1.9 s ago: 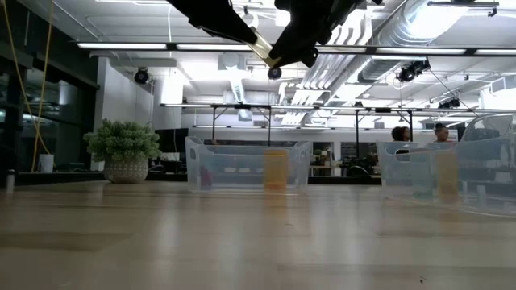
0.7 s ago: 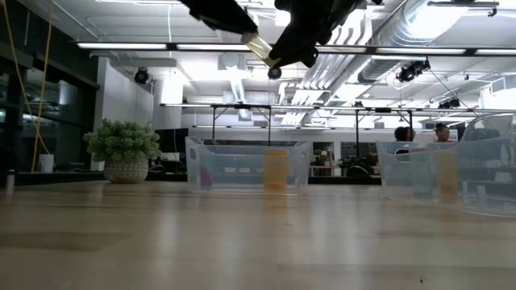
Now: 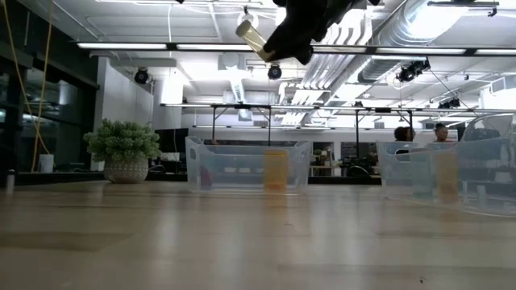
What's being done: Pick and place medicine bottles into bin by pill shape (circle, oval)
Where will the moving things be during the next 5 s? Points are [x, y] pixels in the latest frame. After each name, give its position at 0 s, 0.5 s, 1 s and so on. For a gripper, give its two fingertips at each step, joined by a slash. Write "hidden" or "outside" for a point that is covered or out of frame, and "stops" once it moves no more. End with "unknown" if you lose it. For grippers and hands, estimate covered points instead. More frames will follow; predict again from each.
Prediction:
pale yellow medicine bottle: [256, 41] [251, 28] [247, 14] [244, 3] stops
robot's left gripper: outside [196, 3]/outside [216, 4]/outside outside outside outside outside outside outside outside outside
robot's right gripper: [265, 51]/[264, 58] [251, 30]/[250, 39] [242, 1]/[241, 12] outside/[241, 8] stops

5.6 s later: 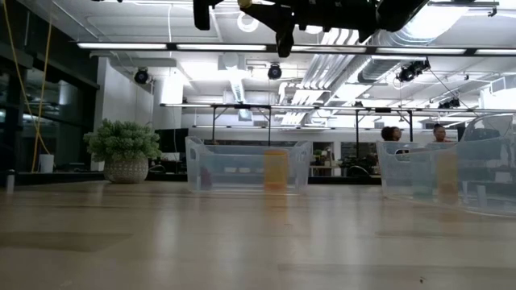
pale yellow medicine bottle: [244, 1] [238, 6] [233, 10] [237, 50] [256, 85] [271, 91] [277, 93] [283, 89] stops
robot's left gripper: outside outside outside [244, 40]/[246, 38] [275, 72]/[277, 76] [283, 78]/[286, 81] [290, 81]/[293, 85] [297, 76]/[301, 78] [299, 74]/[302, 76] [299, 72]/[303, 75] [296, 69]/[303, 71]
robot's right gripper: outside/[241, 7] [245, 0]/[244, 16] [248, 2]/[247, 26] [269, 10]/[271, 35] [278, 58]/[289, 78] [281, 64]/[293, 84] [277, 72]/[290, 90] [279, 77]/[292, 95] [280, 77]/[289, 91] [281, 79]/[289, 90] [284, 81]/[291, 90]

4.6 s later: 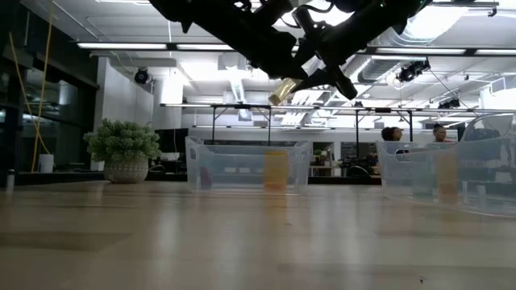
pale yellow medicine bottle: [285, 89] [288, 87] [346, 77] [404, 67] [462, 56] [474, 103] [469, 149] [458, 168] [451, 176] stops
robot's left gripper: [298, 72]/[304, 75] [293, 67]/[301, 69] [265, 37]/[272, 34] [220, 6]/outside outside outside stops
robot's right gripper: [281, 80]/[289, 91] [286, 79]/[293, 88] [297, 72]/[302, 81] [342, 24]/[341, 38] [462, 42]/[452, 58] [474, 88]/[464, 95] [464, 146]/[454, 146] [450, 158]/[442, 157] [443, 165]/[435, 165] [445, 165]/[438, 165] [447, 165]/[439, 165]

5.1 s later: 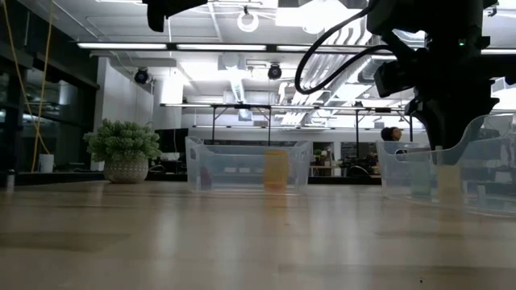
robot's left gripper: outside outside outside outside [207, 3]/outside outside outside outside outside outside outside
robot's right gripper: [447, 165]/[440, 165] [449, 165]/[441, 165] [456, 152]/[441, 156] [398, 50]/[391, 80] [310, 13]/[314, 42] [297, 2]/[299, 29] outside/[295, 14] [408, 3]/[413, 42] outside outside outside

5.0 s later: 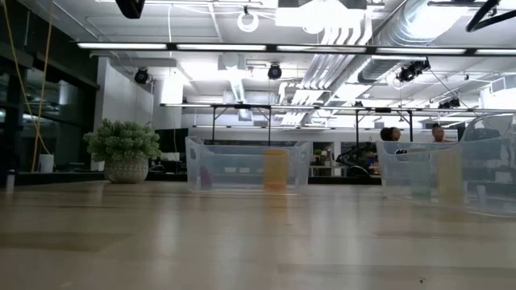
pale teal medicine bottle: hidden hidden hidden hidden hidden hidden [505, 43] [498, 111] [493, 166] [492, 173] [492, 175]
robot's right gripper: outside outside outside outside outside outside outside [502, 121]/[508, 124] [491, 150]/[500, 151] [489, 159]/[499, 160] [488, 159]/[499, 160]

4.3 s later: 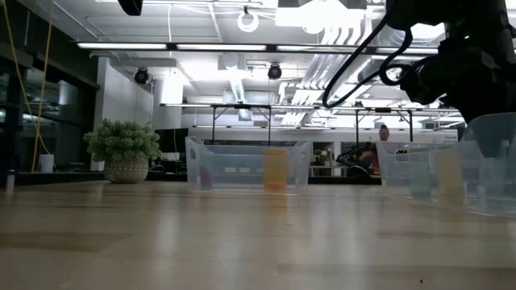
robot's right gripper: [490, 158]/[499, 159] [489, 159]/[499, 160] [484, 157]/[503, 159] [399, 60]/[407, 84] outside/[299, 12] outside outside outside outside/[300, 14] outside outside

